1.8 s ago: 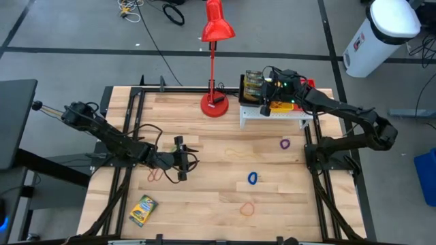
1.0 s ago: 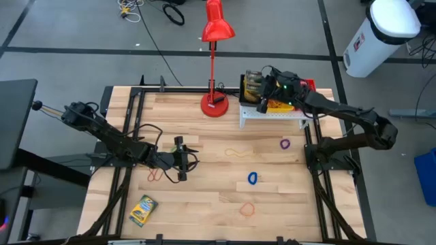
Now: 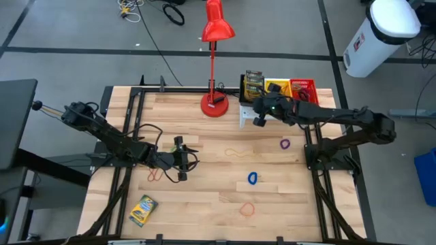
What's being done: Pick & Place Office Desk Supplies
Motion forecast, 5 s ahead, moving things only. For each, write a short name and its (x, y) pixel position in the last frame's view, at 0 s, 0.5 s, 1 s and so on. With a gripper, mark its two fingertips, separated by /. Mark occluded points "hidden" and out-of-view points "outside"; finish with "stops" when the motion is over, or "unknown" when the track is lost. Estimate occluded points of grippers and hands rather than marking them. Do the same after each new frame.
robot's left gripper: (198, 152)/(199, 161) (198, 152)/(199, 161) (198, 152)/(199, 161) (198, 152)/(199, 161) (198, 152)/(199, 161) (202, 159)/(202, 165) (210, 175)/(210, 176) stops
robot's right gripper: (254, 99)/(254, 99) (249, 97)/(249, 97) (251, 96)/(251, 96) (252, 93)/(252, 93) (249, 97)/(249, 96) (245, 115)/(245, 115) (255, 165)/(255, 164) (257, 188)/(255, 179) (254, 185)/(253, 181) (252, 175)/(252, 174) (281, 118)/(281, 118)

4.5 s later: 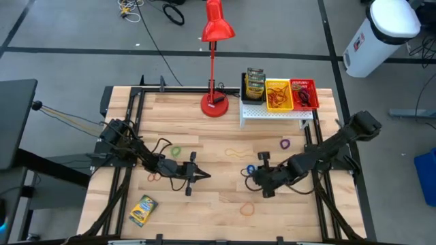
blue hair tie: (251, 170) hidden hidden hidden hidden hidden (298, 95) stops
robot's right gripper: (252, 175)/(252, 174) (281, 118)/(281, 118) (299, 88)/(299, 88) (298, 92)/(302, 90) (301, 93)/(306, 90) (295, 99)/(300, 96) (276, 122)/(277, 121) (257, 165)/(257, 163) (254, 194)/(254, 186) (248, 206)/(247, 200) (248, 202)/(247, 202)

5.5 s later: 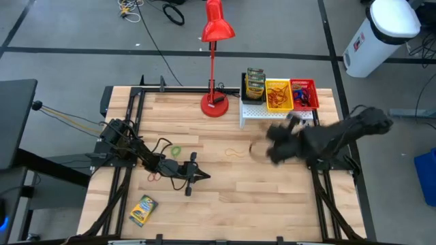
robot's left gripper: (210, 177)/(210, 177) (210, 177)/(210, 177) (210, 176)/(210, 177) (210, 174)/(210, 175) (204, 167)/(204, 168) (179, 172)/(180, 176) (154, 175)/(157, 178) (153, 176)/(155, 178) (171, 172)/(171, 172) (154, 171)/(160, 177) (153, 174)/(155, 177)
robot's right gripper: (270, 132)/(270, 132) (284, 84)/(284, 84) (279, 90)/(283, 87) (279, 98)/(284, 93) (261, 129)/(261, 128) (252, 160)/(253, 159) (252, 173)/(252, 173) stops

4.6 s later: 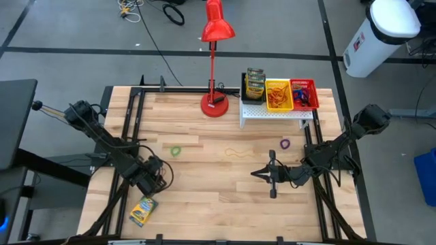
red rubber band: (157, 174) (159, 174) (183, 174) (213, 170) (221, 167) (226, 165) (227, 166) (239, 148) (259, 118) (275, 93) (277, 93)
robot's left gripper: (154, 172)/(161, 178) (156, 175)/(156, 175) (179, 172)/(179, 172) (207, 169)/(207, 169) (224, 164)/(224, 164) (229, 164)/(229, 164) (229, 163)/(229, 164) (225, 160)/(222, 169) (222, 155)/(221, 163) (211, 143)/(211, 146) (209, 137)/(210, 141)
robot's right gripper: (251, 174)/(251, 174) (251, 174)/(251, 174) (251, 175)/(251, 173) (249, 173)/(249, 171) (238, 172)/(239, 163) (228, 173)/(230, 160) (226, 167)/(226, 165) (231, 160)/(231, 160) (267, 110)/(267, 110) (277, 94)/(278, 94) (275, 94)/(283, 89)

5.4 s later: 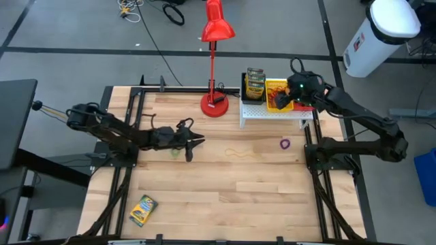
purple hair tie: (285, 144) (285, 144) hidden hidden hidden hidden hidden hidden hidden hidden (303, 93)
robot's left gripper: (204, 137)/(205, 140) (200, 141)/(201, 144) (209, 147)/(210, 150) (212, 154)/(212, 157) (212, 154)/(212, 157) (212, 154)/(212, 157) (212, 154)/(212, 157) (212, 154)/(212, 157) stops
robot's right gripper: (278, 92)/(287, 87) (274, 105)/(275, 104) (278, 145)/(278, 144) (279, 146)/(283, 143) (279, 147)/(282, 145) (276, 134)/(277, 134) (300, 96)/(300, 95) (301, 92)/(303, 91) (300, 93)/(306, 90) (297, 98)/(304, 94) (269, 121)/(270, 120)

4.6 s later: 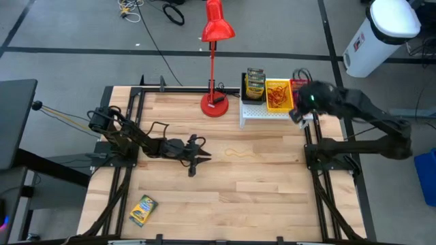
yellow crayon box: (143, 210) (143, 210) (143, 210) (143, 210) (143, 210) hidden hidden hidden (190, 190) (196, 181) (194, 182)
robot's left gripper: (211, 155)/(211, 159) (212, 160)/(212, 162) (216, 168)/(216, 169) (202, 193)/(202, 196) (176, 208)/(175, 217) (148, 207)/(155, 216) (148, 204)/(155, 213) (151, 206)/(153, 210) (194, 194)/(194, 197) (198, 185)/(197, 192) (184, 188)/(189, 197)
robot's right gripper: (295, 102)/(300, 99) (262, 128)/(262, 127) (256, 151)/(256, 150) (252, 157)/(252, 156) (247, 161)/(247, 160) stops

